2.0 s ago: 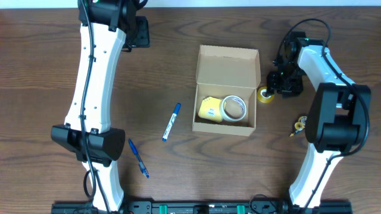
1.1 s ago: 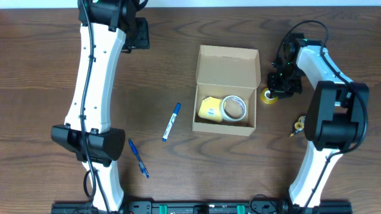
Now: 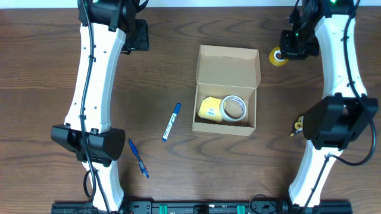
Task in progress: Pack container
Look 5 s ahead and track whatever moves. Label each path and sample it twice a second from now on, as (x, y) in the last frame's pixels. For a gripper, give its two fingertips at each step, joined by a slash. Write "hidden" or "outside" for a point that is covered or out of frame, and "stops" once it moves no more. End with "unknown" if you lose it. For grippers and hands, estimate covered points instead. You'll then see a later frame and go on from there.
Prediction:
small yellow tape roll: (279, 56) (242, 70) (211, 84) (207, 99) (203, 114) (200, 123) stops
open cardboard box: (226, 90) (226, 90) (226, 91) (223, 91) (220, 92) stops
robot's left gripper: (116, 43)/(139, 44) (116, 43)/(139, 44) (115, 45)/(139, 45) (98, 45)/(122, 44) (99, 46)/(122, 44) (99, 46)/(123, 44) (102, 48)/(125, 46) stops
robot's right gripper: (284, 58)/(286, 58) (245, 67)/(247, 67) (217, 83)/(219, 82) (212, 102)/(212, 102) (208, 120)/(208, 120) (204, 123)/(214, 117) (229, 76)/(251, 71) (267, 70)/(291, 74) (278, 103)/(303, 115) (289, 117)/(310, 135) (297, 114)/(312, 135)

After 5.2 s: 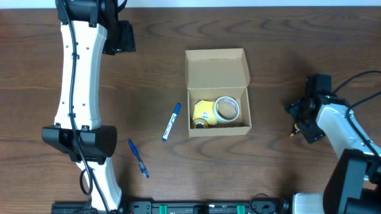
yellow correction tape dispenser: (301, 125) (301, 125) (303, 126) (304, 127) (304, 127) (307, 127) (301, 125) (292, 93) (249, 90) (237, 109) (230, 120)
robot's right gripper: (295, 113)/(310, 135) (292, 115)/(307, 133) (298, 122)/(307, 132) (296, 120)/(310, 133) (300, 123)/(312, 134) (302, 124)/(309, 131) (297, 123)/(304, 129) (284, 89)/(293, 92) (246, 91)/(255, 88) (235, 111)/(243, 103) (228, 101)/(244, 90)

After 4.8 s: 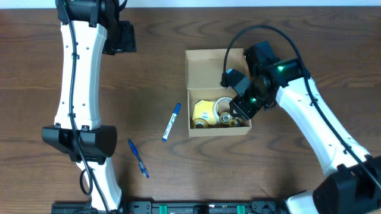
blue and white marker: (171, 122) (171, 122) (171, 122) (171, 122) (171, 122) (172, 122) (173, 120) (173, 109) stops
robot's left gripper: (104, 49)/(128, 48) (107, 56)/(127, 54) (132, 79)/(149, 79) (148, 113)/(164, 115) (160, 132)/(174, 136) (165, 137)/(170, 138) (165, 138)/(168, 139) (164, 103)/(169, 104) (162, 90)/(169, 92) (164, 105)/(177, 111) (169, 111)/(181, 117)
robot's right gripper: (232, 114)/(240, 105) (251, 82)/(275, 81) (281, 81)/(306, 86) (286, 82)/(310, 88) (285, 85)/(310, 90) (282, 86)/(307, 92) stops

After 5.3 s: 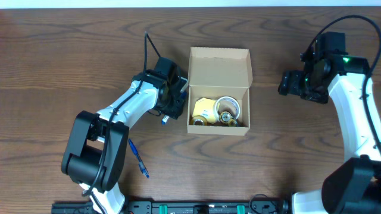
small yellow tape roll: (199, 122) (199, 122) (199, 122) (199, 122) (199, 122) (199, 122) (199, 122) (199, 122) (198, 122) (200, 129) (201, 132)
yellow correction tape dispenser: (230, 119) (230, 119) (230, 119) (230, 119) (230, 119) (230, 119) (230, 119) (230, 119) (229, 121) (227, 128) (227, 130)
blue and white marker: (174, 108) (174, 108) (174, 108) (172, 106) (172, 97) (182, 87) (208, 93) (216, 102) (211, 118) hidden hidden
open cardboard box: (220, 91) (220, 91) (220, 91) (220, 91) (220, 91) (220, 91) (220, 91) (220, 91) (219, 92) (217, 97) (216, 98)
robot's left gripper: (168, 107)/(181, 113) (167, 104)/(179, 111) (167, 107)/(178, 112) (170, 113)/(172, 113) (165, 97)/(167, 97) (186, 78)/(188, 79) (207, 93)/(209, 95) (214, 103)/(215, 105) (207, 118)/(208, 121) (214, 123)/(215, 132) (216, 113)/(220, 125)
robot's right gripper: (280, 89)/(305, 95) (280, 90)/(305, 95) (280, 90)/(305, 96) (280, 91)/(306, 97) (280, 90)/(306, 96) (279, 89)/(305, 95) (282, 84)/(309, 91) (291, 82)/(317, 91) (289, 84)/(315, 93) stops

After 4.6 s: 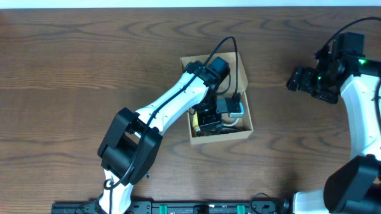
robot's left gripper: (215, 122)/(217, 135) (219, 89)/(224, 102) (155, 64)/(169, 66) (138, 55)/(151, 55) outside (96, 15)/(139, 3) (98, 70)/(139, 61) (99, 123)/(135, 120) (115, 141)/(148, 141) (112, 154)/(145, 155) (126, 165)/(156, 163)

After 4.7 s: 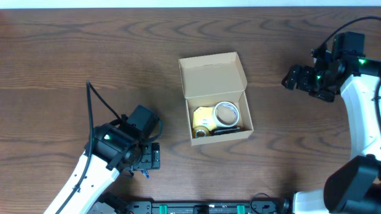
blue ballpoint pen: (139, 158) (139, 158) (139, 158) (139, 158) (139, 158) (139, 158) (139, 158) (139, 158) (146, 132) (169, 112) (192, 99)
robot's left gripper: (120, 159)/(152, 159) (127, 170)/(157, 166) (127, 172)/(154, 162) (125, 172)/(149, 160) (129, 166)/(152, 153) (128, 166)/(149, 154) (128, 165)/(144, 153) (137, 158)/(139, 157) (144, 140)/(145, 140) (164, 98)/(165, 98) (196, 92)/(197, 92)

